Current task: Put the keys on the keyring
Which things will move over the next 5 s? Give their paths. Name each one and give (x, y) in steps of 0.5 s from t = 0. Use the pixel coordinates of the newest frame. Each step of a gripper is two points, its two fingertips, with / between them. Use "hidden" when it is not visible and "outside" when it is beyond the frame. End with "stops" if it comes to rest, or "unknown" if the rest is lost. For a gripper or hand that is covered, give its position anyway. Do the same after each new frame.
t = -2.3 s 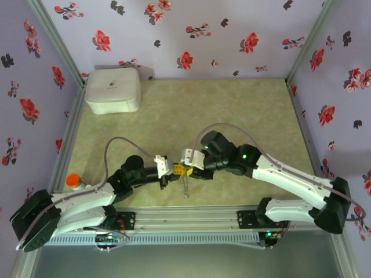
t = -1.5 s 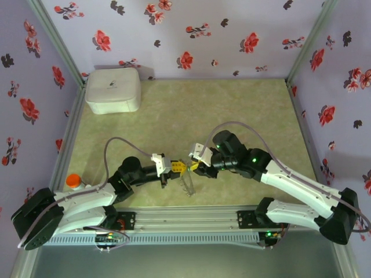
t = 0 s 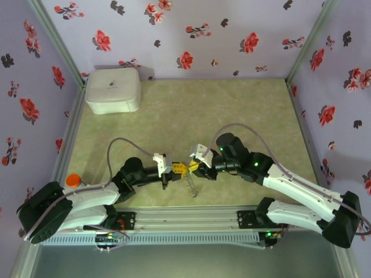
robot's right gripper: (190, 169)/(191, 165) (191, 171)/(192, 168) (189, 172)/(189, 172) (190, 172)/(190, 172) (188, 173)/(188, 172) (193, 172)/(193, 167) (190, 171)/(191, 168) (190, 170)/(190, 169) (190, 170)/(190, 167) stops

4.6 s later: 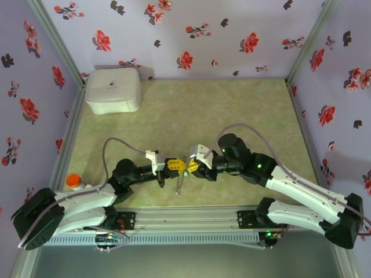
robot's right gripper: (189, 170)/(189, 166) (188, 168)/(188, 167) (188, 169)/(188, 168) (191, 170)/(191, 170) (188, 171)/(188, 171) (188, 171)/(188, 169) (190, 173)/(191, 167) (189, 170)/(190, 166) (195, 173)/(197, 166) (189, 176)/(191, 168) (188, 174)/(188, 172)

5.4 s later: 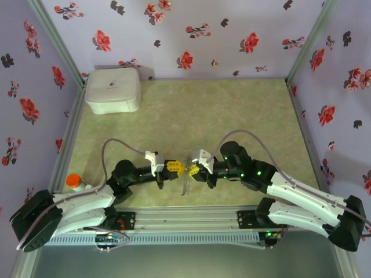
metal ring disc with small keyrings: (187, 175) (186, 177) (188, 176) (166, 166) (157, 161) (177, 167) (185, 170) stops
key with green tag: (191, 171) (193, 166) (192, 165) (170, 155) (166, 152) (194, 162) (208, 166) stops
robot's left gripper: (185, 167)/(185, 168) (185, 169)/(185, 170) (182, 159)/(186, 177) (130, 135)/(152, 145) (109, 136)/(133, 136) (115, 135)/(140, 135) (114, 133)/(139, 133) (92, 134)/(115, 129) (89, 140)/(111, 135) (95, 137)/(116, 133) (100, 134)/(121, 131)
robot's right gripper: (189, 173)/(189, 172) (193, 167)/(193, 166) (192, 167)/(192, 166) (170, 158)/(170, 157) (167, 156)/(168, 156) (202, 164)/(203, 163) (222, 154)/(230, 142) (256, 138)/(270, 140) (258, 129)/(272, 133) stops

